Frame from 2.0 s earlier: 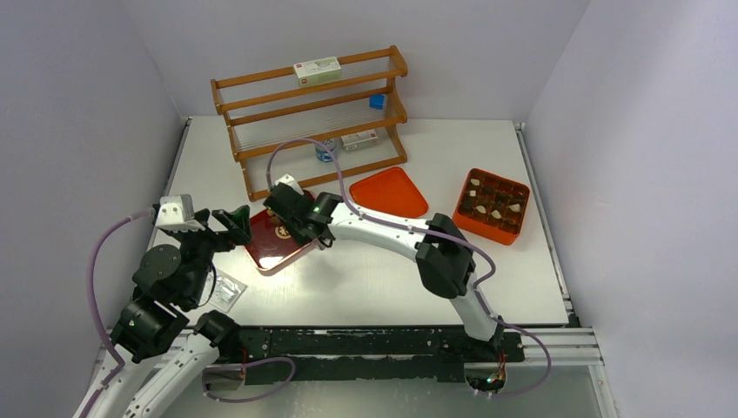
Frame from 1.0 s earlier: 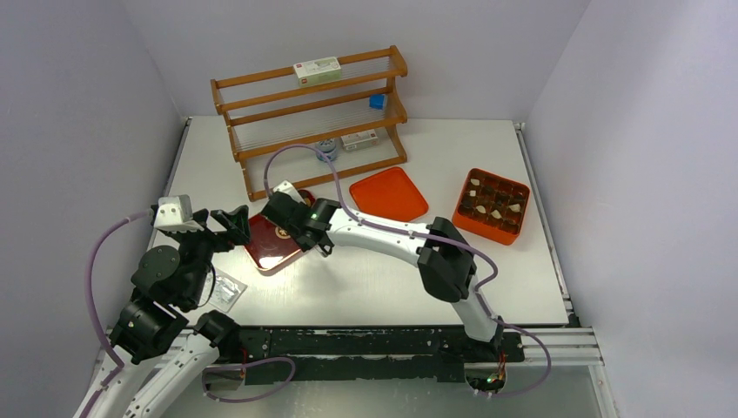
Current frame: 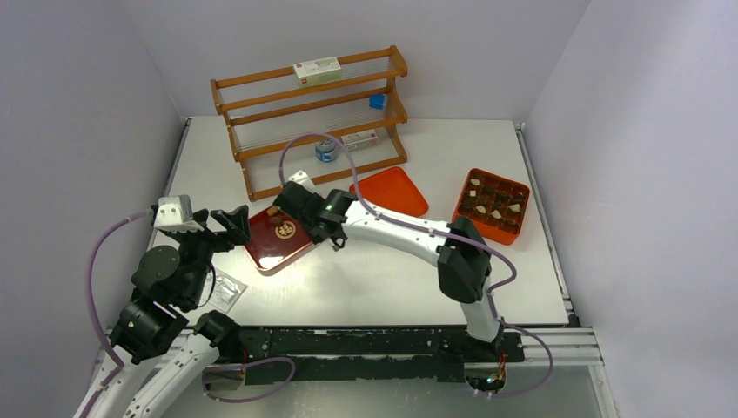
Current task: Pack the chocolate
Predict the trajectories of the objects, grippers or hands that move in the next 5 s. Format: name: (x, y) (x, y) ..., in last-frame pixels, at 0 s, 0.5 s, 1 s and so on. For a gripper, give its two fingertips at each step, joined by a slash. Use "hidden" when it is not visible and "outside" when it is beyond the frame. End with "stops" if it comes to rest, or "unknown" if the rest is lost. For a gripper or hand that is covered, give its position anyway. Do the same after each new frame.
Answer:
pink-tipped metal tongs: (309, 223) (366, 213) (440, 201) (493, 200) (502, 204) (505, 204) (505, 198) (455, 188) (377, 198) (328, 209) (319, 211)
robot's left gripper: (207, 209)/(245, 205) (212, 209)/(250, 207) (218, 210)/(254, 211) (221, 211)/(256, 215) (221, 211)/(256, 216) (220, 211)/(255, 215) (222, 210)/(258, 215) (225, 209)/(262, 213) (216, 210)/(254, 211) (211, 211)/(249, 210) (210, 211)/(248, 210)
robot's right gripper: (319, 232)/(325, 227) (365, 216)/(371, 213) (445, 203)/(452, 204) (502, 212)/(509, 214) (506, 217)/(513, 219) (506, 218)/(515, 221) (505, 209)/(515, 213) (454, 187)/(464, 189) (363, 203)/(373, 201) (321, 213)/(330, 209) (315, 215)/(324, 210)

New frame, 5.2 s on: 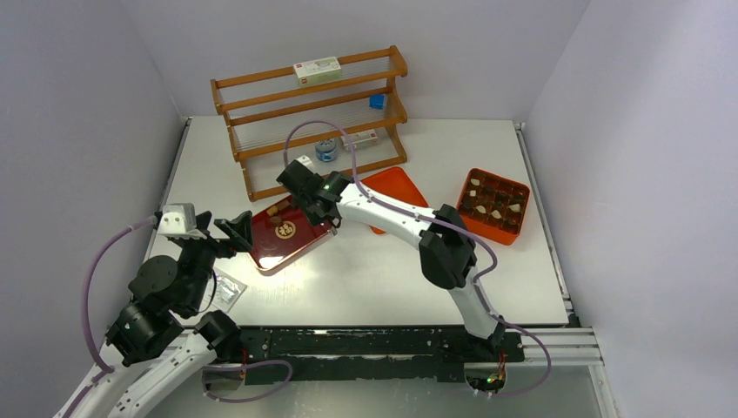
pink-tipped metal tongs: (315, 212) (314, 214) (317, 218) (325, 219) (333, 220) (383, 214) (439, 210) (456, 213) (461, 217) (466, 222) (444, 214)
robot's right gripper: (317, 218)/(325, 213) (315, 221)/(323, 215) (318, 224)/(325, 219) (322, 226)/(327, 222) (330, 219)/(335, 216) (378, 213)/(384, 212) (443, 206)/(449, 206) (460, 221)/(467, 222) (465, 228)/(474, 228) (464, 227)/(475, 228) (464, 216)/(474, 217)

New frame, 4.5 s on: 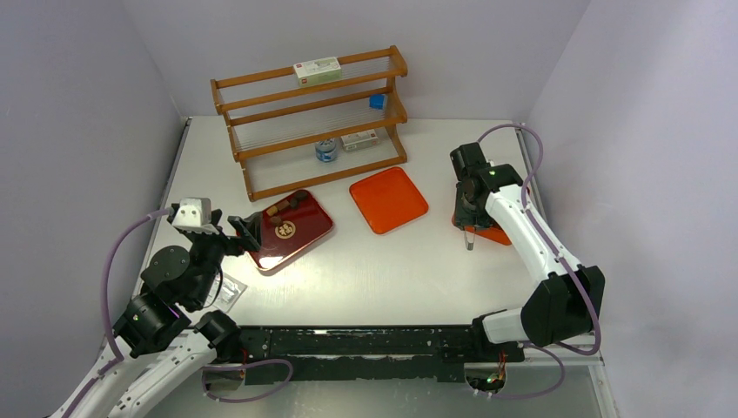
pink-tipped metal tongs: (466, 222) (443, 213) (401, 211) (343, 220) (301, 227) (296, 230) (294, 232) (293, 234) (294, 235) (298, 237) (301, 236)
robot's left gripper: (220, 209)/(258, 211) (220, 209)/(258, 211) (220, 209)/(258, 211) (212, 208)/(251, 210) (209, 209)/(247, 210) stops
robot's right gripper: (464, 227)/(475, 228) (463, 215)/(473, 216) (398, 215)/(408, 212) (330, 229)/(340, 224) (302, 232)/(310, 225) (298, 237)/(306, 229) (296, 237)/(304, 229) (297, 240)/(304, 233) (299, 240)/(303, 235) (301, 241)/(305, 237) (305, 242)/(308, 238)

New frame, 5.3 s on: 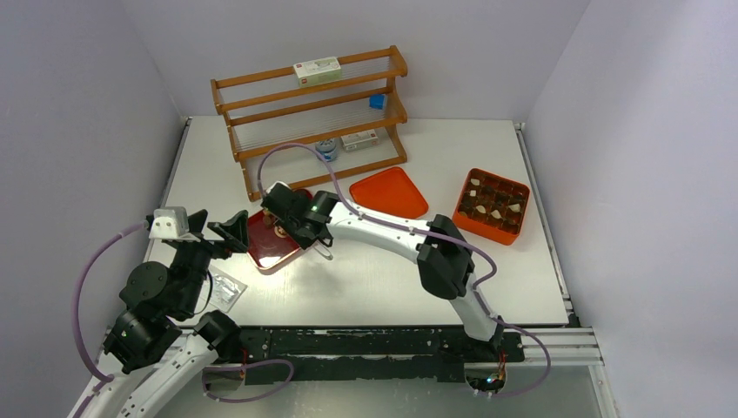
pink-tipped metal tongs: (302, 236) (294, 233) (285, 237) (282, 241) (282, 242) (286, 246) (290, 246) (294, 246) (331, 259) (363, 271) (360, 276)
robot's left gripper: (206, 209)/(244, 209) (205, 209)/(243, 209) (197, 211)/(235, 210) (197, 211)/(235, 210) (196, 211)/(235, 209) (196, 211)/(234, 209) (196, 211)/(234, 209) (196, 211)/(234, 209) (223, 216)/(259, 211) (257, 222)/(289, 221) (267, 226)/(297, 225)
robot's right gripper: (305, 240)/(308, 236) (293, 238)/(299, 233) (284, 245)/(293, 240) (284, 246)/(292, 241) (283, 245)/(290, 241) (288, 249)/(294, 245) (295, 248)/(300, 244) (296, 249)/(301, 245) (325, 241)/(331, 237) (363, 277)/(370, 272) (362, 284)/(373, 276)

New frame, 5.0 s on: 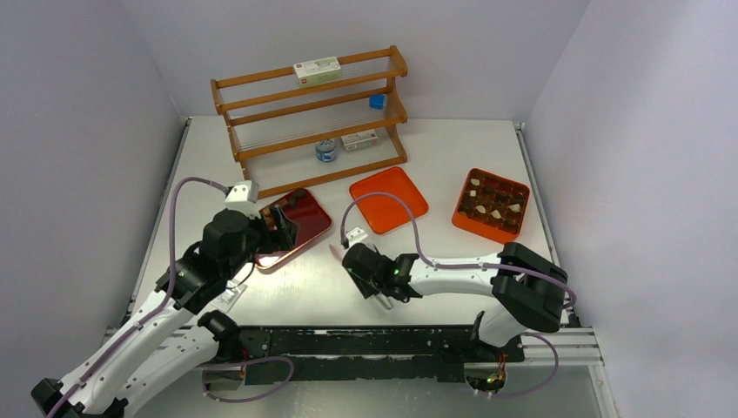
pink-tipped metal tongs: (360, 276) (353, 279) (348, 273) (342, 261) (319, 247) (292, 233) (286, 229) (284, 230) (284, 231) (286, 233) (294, 233)
robot's left gripper: (267, 226)/(297, 225) (276, 230)/(303, 229) (302, 230)/(324, 231) (297, 237)/(316, 238) (283, 238)/(307, 239) (217, 179)/(253, 177) (208, 186)/(245, 186) (205, 188)/(242, 189) (203, 188)/(239, 190) (197, 189)/(234, 191) (202, 192)/(239, 193)
robot's right gripper: (362, 284)/(373, 275) (357, 286)/(366, 279) (346, 276)/(354, 270) (336, 262)/(343, 256) (327, 259)/(335, 253) (296, 241)/(304, 234) (292, 232)/(299, 224) (289, 232)/(295, 224) (287, 230)/(292, 223) (288, 231)/(291, 226) (303, 238)/(306, 233)

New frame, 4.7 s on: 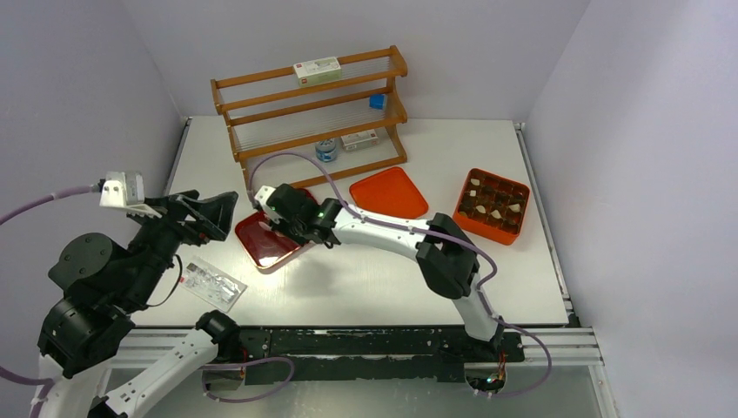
pink-tipped metal tongs: (287, 234) (301, 232) (288, 231) (281, 234) (275, 238) (273, 243) (276, 244) (290, 239) (311, 227) (365, 220) (431, 223)
robot's left gripper: (197, 190)/(234, 191) (207, 195)/(245, 196) (198, 197)/(236, 196) (196, 197)/(235, 196) (195, 197)/(234, 196) (195, 197)/(233, 196) (194, 198)/(233, 197) (197, 199)/(236, 198) (210, 205)/(248, 205) (228, 213)/(266, 215) (233, 213)/(270, 218)
robot's right gripper: (294, 235)/(298, 230) (307, 238)/(310, 234) (291, 235)/(298, 229) (283, 238)/(291, 231) (284, 243)/(292, 237) (284, 248)/(290, 242) (289, 249)/(293, 245) (289, 249)/(294, 245) (305, 232)/(310, 228) (362, 217)/(368, 214) (428, 227)/(435, 226)

